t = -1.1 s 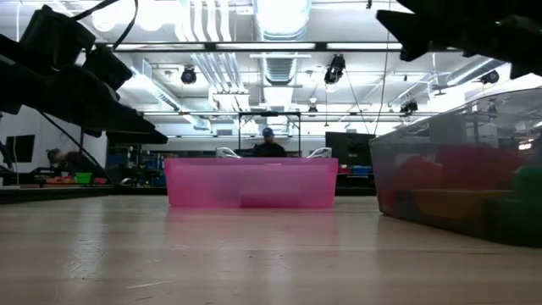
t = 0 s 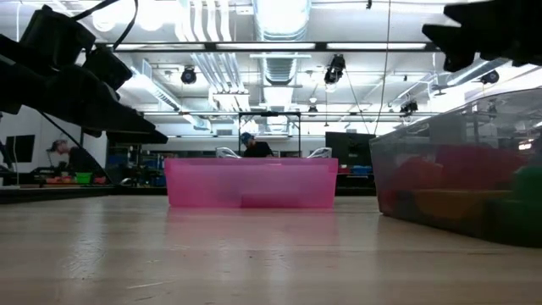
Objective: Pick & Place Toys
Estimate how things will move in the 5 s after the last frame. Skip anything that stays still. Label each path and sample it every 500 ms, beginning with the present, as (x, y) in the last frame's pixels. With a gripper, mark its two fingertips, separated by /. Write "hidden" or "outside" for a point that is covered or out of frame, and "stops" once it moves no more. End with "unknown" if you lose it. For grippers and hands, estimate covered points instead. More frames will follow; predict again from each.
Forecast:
robot's left gripper: (166, 140)/(152, 130) (167, 140)/(152, 131) (167, 138)/(153, 128) (160, 90)/(137, 70) (136, 79)/(107, 57) (139, 83)/(111, 64) (141, 83)/(115, 63) stops
robot's right gripper: (445, 7)/(423, 26) (444, 42)/(423, 57) (436, 75)/(419, 85) (434, 86)/(417, 95) (434, 88)/(416, 97) stops

